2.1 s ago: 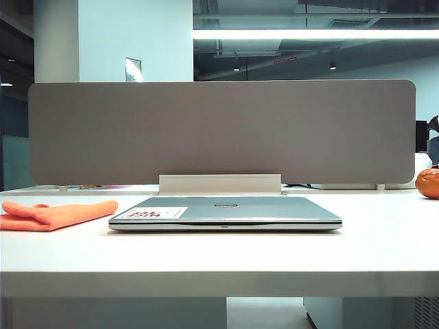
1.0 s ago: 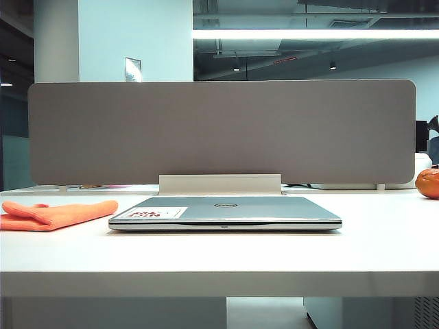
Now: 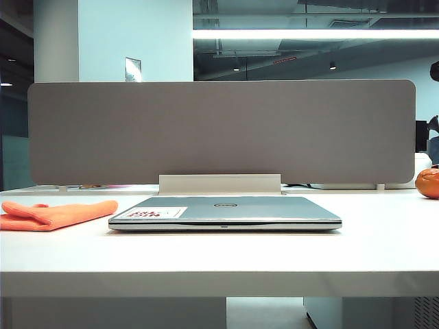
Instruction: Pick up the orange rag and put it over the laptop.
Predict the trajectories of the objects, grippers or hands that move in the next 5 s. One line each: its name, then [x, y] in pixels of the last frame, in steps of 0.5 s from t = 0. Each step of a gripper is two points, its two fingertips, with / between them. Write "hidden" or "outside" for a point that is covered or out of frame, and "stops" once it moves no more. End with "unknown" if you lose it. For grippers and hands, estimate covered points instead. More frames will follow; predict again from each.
orange rag: [54, 215] [54, 215] [54, 215] [54, 215] [54, 215] [54, 215] [54, 215] [54, 215] [51, 215] [47, 213] [76, 178]
robot's left gripper: outside outside outside outside [16, 115]/[31, 112] [16, 145]/[35, 143] outside/[32, 184] outside/[19, 214] outside/[17, 221] [2, 221]/[5, 221] [44, 150]/[46, 150]

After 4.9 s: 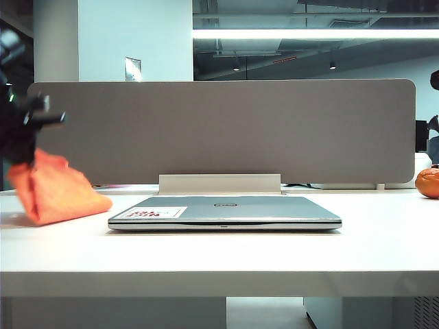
orange rag: [54, 191] [154, 133] [224, 154] [225, 193] [219, 196] [215, 199] stops
robot's left gripper: [24, 177]/[26, 177] [136, 104]/[137, 103] [227, 108]/[229, 107] [199, 176]/[202, 176] [180, 157]/[218, 158] [177, 117]/[178, 117] [159, 61]/[160, 61] [119, 24]/[120, 24] outside [2, 5]/[3, 5] outside
robot's right gripper: [437, 88]/[437, 88] [437, 88]/[437, 88] [437, 89]/[437, 89] [437, 89]/[437, 89] [438, 90]/[438, 90] outside outside outside stops

